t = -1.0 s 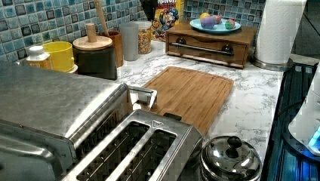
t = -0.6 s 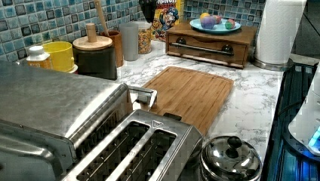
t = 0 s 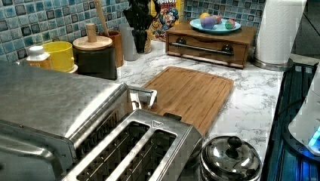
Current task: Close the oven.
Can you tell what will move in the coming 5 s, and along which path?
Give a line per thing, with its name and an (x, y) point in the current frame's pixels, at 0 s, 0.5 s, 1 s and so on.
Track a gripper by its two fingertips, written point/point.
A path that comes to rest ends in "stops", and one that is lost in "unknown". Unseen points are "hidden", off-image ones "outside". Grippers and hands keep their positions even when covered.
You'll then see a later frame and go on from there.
glass oven door with metal handle: (110, 102) (110, 102) (110, 102) (110, 102) (110, 102) (110, 102) (110, 101) (110, 100) (110, 99) (107, 94) (102, 87)
black robot gripper: (141, 53)/(143, 48) (138, 65)/(141, 59) (131, 76)/(134, 70) (124, 86)/(127, 80) (123, 90)/(125, 85) (123, 93)/(125, 88) (122, 94)/(125, 89) (122, 94)/(124, 89) (120, 90)/(122, 86) (117, 82)/(120, 78) (107, 72)/(110, 68)

